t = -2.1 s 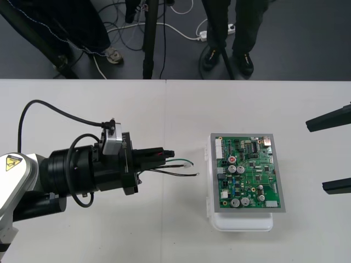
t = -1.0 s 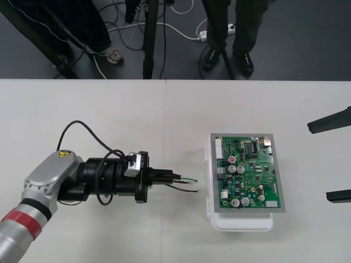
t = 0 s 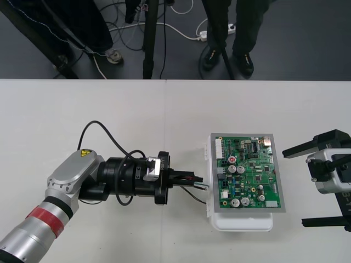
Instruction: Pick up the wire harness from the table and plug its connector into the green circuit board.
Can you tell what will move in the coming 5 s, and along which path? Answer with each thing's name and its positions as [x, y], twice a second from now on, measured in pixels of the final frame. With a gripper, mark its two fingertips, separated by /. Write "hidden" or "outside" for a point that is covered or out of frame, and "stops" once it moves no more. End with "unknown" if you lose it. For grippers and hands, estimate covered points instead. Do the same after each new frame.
wire harness: [186, 184] [190, 185] [191, 181] [194, 181] stops
left gripper: [194, 175]/[194, 183] [201, 176]/[200, 185] [203, 172]/[203, 180] [207, 173]/[207, 181] [207, 172]/[207, 180] stops
right gripper: [284, 154]/[302, 222] [286, 148]/[303, 214] [287, 145]/[303, 210] [288, 142]/[303, 207] [286, 146]/[302, 209] [285, 148]/[299, 209] [285, 147]/[298, 208] [285, 147]/[298, 208] [285, 147]/[298, 208] [284, 147]/[298, 208] [282, 145]/[296, 206]

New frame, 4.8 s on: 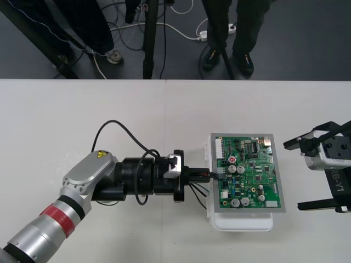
left gripper: [210, 171]/[210, 180] [211, 171]/[211, 180] [212, 171]/[212, 180] [213, 171]/[213, 181] [215, 171]/[215, 182] [215, 169]/[216, 183] [200, 157]/[202, 181] [166, 144]/[168, 167] [132, 128]/[132, 153] [106, 111]/[103, 138] [99, 98]/[94, 127]
right gripper: [284, 145]/[298, 207] [278, 145]/[292, 206] [274, 145]/[288, 206] [273, 145]/[288, 206] [273, 145]/[288, 206] [273, 145]/[288, 206] [274, 144]/[288, 205] [277, 141]/[292, 203] [292, 130]/[311, 193] [318, 112]/[343, 176] [308, 115]/[324, 174]

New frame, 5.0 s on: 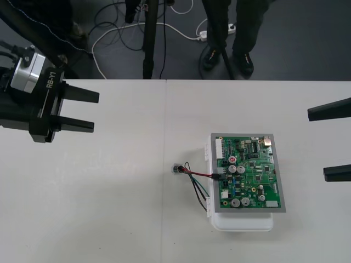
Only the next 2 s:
right gripper: [308, 115]/[324, 174] [288, 121]/[298, 182] [278, 128]/[289, 193] [273, 131]/[285, 198] [273, 132]/[284, 198]

